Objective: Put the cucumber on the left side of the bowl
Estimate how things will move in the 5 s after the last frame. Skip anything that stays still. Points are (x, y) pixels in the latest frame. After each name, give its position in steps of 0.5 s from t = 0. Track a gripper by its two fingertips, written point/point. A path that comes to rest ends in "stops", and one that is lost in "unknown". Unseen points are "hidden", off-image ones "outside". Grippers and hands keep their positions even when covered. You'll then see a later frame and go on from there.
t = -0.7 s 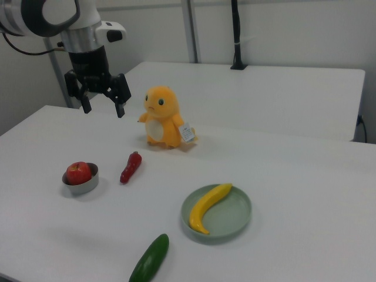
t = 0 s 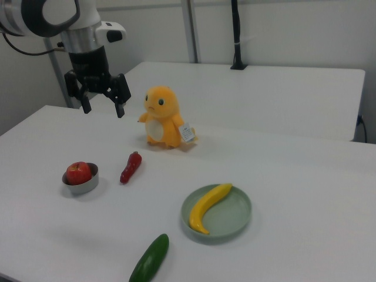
green cucumber: (149, 261) (149, 261) (149, 261) (149, 261) (149, 261) (149, 261) (149, 261) (149, 261) (149, 261) (131, 230) (104, 184)
gripper: (121, 116)/(91, 113) (115, 126)/(84, 121) (127, 149)/(97, 142) (139, 186)/(110, 175) (135, 221)/(106, 212) (154, 253)/(125, 244) (167, 259)/(139, 252) (160, 264)/(142, 259) (158, 265)/(144, 261) (153, 234)/(139, 232) (118, 146)/(105, 145)

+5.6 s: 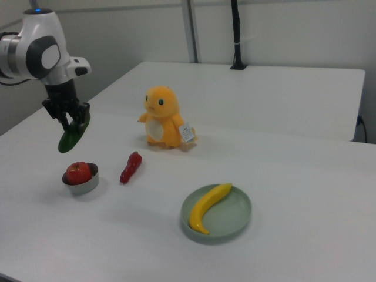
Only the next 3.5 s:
green cucumber: (74, 132) (57, 145) (60, 157) (62, 169) stops
gripper: (80, 132)/(68, 130) (63, 147)/(51, 144) (66, 159)/(55, 157) (69, 166)/(58, 164) (71, 168)/(56, 165) (73, 167)/(54, 163) (75, 161)/(52, 157) (68, 126)/(44, 122)

